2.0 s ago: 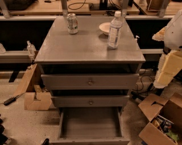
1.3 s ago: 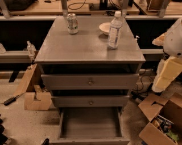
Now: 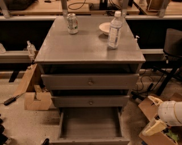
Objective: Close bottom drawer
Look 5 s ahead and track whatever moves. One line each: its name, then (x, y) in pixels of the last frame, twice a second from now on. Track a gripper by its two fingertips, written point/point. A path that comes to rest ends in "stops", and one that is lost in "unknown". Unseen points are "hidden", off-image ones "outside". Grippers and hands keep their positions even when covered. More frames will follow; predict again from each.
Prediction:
white gripper with yellow fingers: (148, 97)/(143, 134) (142, 102)/(136, 138) (135, 108)/(129, 142) (124, 118)/(120, 139) (114, 131)/(114, 133) (114, 135)/(113, 138) (113, 139)/(112, 142) (112, 144)/(111, 144) (111, 144)/(111, 144) (108, 143)/(108, 144) (106, 140)/(105, 142)

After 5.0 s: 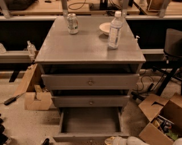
grey wooden drawer: (91, 122) (91, 120) (91, 119) (91, 119) (91, 119) (91, 119) (91, 118) (91, 115) (91, 114) (91, 113) (90, 112)
white gripper with yellow fingers: (106, 140)/(105, 142) (105, 138)/(104, 141) (103, 139)/(103, 142) (103, 142)/(103, 144) (102, 141)/(101, 144) (101, 141)/(100, 143) (99, 137)/(99, 139) (100, 133)/(99, 135) (99, 131)/(99, 133) (99, 130)/(99, 132) (99, 128)/(99, 130)

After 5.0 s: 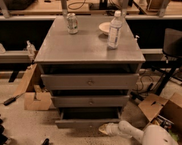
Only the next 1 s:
grey wooden drawer: (90, 112) (90, 109) (90, 107)
white gripper with yellow fingers: (99, 128)/(99, 130) (100, 125)/(100, 127) (100, 122)/(100, 124)

